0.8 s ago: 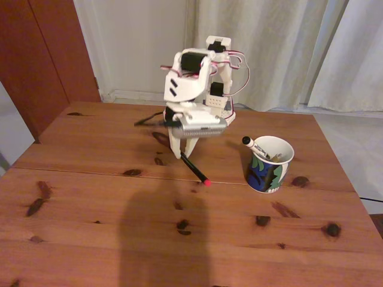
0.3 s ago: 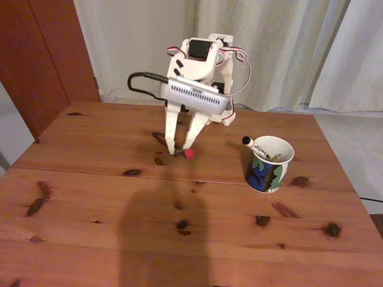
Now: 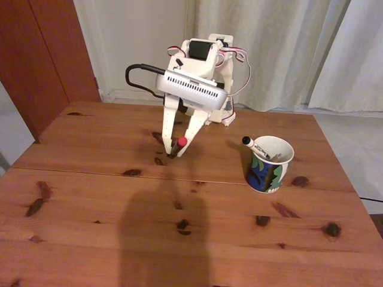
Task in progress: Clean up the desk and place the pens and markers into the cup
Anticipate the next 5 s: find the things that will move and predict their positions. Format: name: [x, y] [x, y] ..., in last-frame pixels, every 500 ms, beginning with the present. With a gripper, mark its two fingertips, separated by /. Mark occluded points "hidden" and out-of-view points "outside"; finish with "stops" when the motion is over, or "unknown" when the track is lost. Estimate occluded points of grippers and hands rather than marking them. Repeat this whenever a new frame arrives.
black pen with red end: [177, 148] [177, 147] [202, 125] [252, 104] [285, 84] [292, 106] [287, 100] [283, 102] [278, 118] [277, 121] [262, 148]
gripper: [166, 156]/[163, 155] [165, 156]/[162, 155] [185, 141]/[183, 140] [237, 121]/[234, 121] [270, 109]/[268, 108] [277, 121]/[275, 120] [268, 114]/[265, 114] [278, 121]/[275, 121] [271, 131]/[269, 131] [270, 132]/[268, 132] [270, 133]/[258, 134]

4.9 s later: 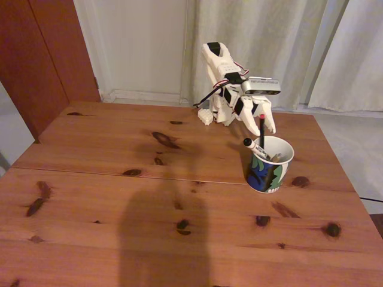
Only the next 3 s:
gripper: [270, 133]/[259, 134] [250, 117]/[244, 117] [230, 115]/[229, 115] [217, 133]/[217, 133] [215, 146]/[215, 146] stops

